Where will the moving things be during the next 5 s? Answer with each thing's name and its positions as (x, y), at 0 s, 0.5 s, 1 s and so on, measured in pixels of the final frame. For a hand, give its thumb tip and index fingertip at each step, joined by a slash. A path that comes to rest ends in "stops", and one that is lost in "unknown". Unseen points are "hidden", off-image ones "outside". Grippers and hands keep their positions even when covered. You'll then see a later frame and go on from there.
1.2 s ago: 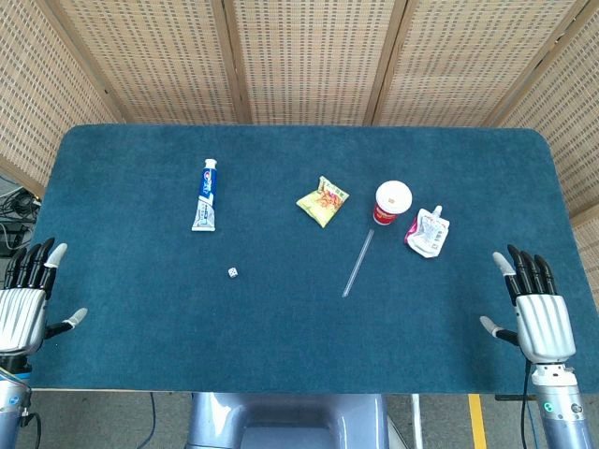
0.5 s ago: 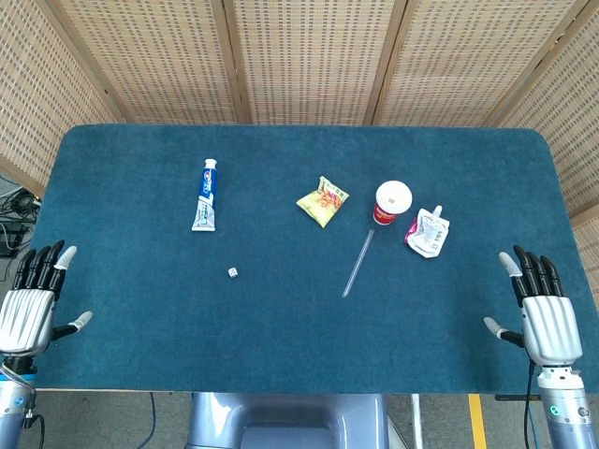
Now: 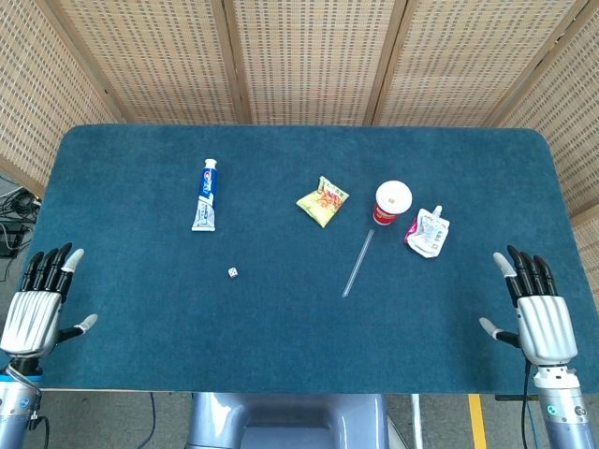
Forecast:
small white die: (233, 272) (233, 272) (233, 272) (233, 272) (233, 272) (233, 272) (233, 272) (233, 272) (233, 272) (236, 267) (242, 256)
left robot hand: (95, 316)/(82, 251) (136, 294)/(133, 247) (184, 281)/(186, 252) (211, 279)/(213, 257) (221, 279)/(223, 261) (227, 280)/(228, 263) (230, 280)/(232, 264) (232, 279)/(233, 267) (234, 277)/(235, 268) (236, 272)/(238, 262) (240, 262)/(242, 251)
right robot hand: (481, 319)/(495, 254) (484, 318)/(502, 252) (488, 317)/(509, 250) (492, 316)/(516, 248) (494, 315)/(521, 247) (493, 314)/(521, 247) (492, 314)/(520, 247) (492, 314)/(520, 246) (492, 315)/(520, 246) (493, 314)/(523, 246) (494, 314)/(525, 246)

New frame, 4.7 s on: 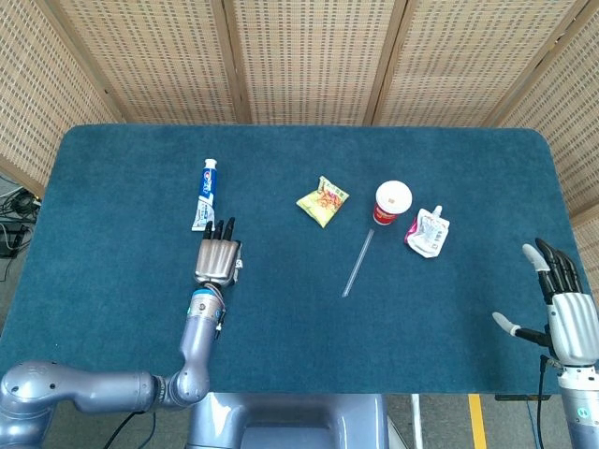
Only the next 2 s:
small white die: (238, 264) (244, 251) (265, 269) stops
left robot hand: (237, 269)/(239, 259) (241, 257)/(244, 246) (243, 261)/(251, 215) (240, 259)/(249, 205) (182, 274)/(182, 211)

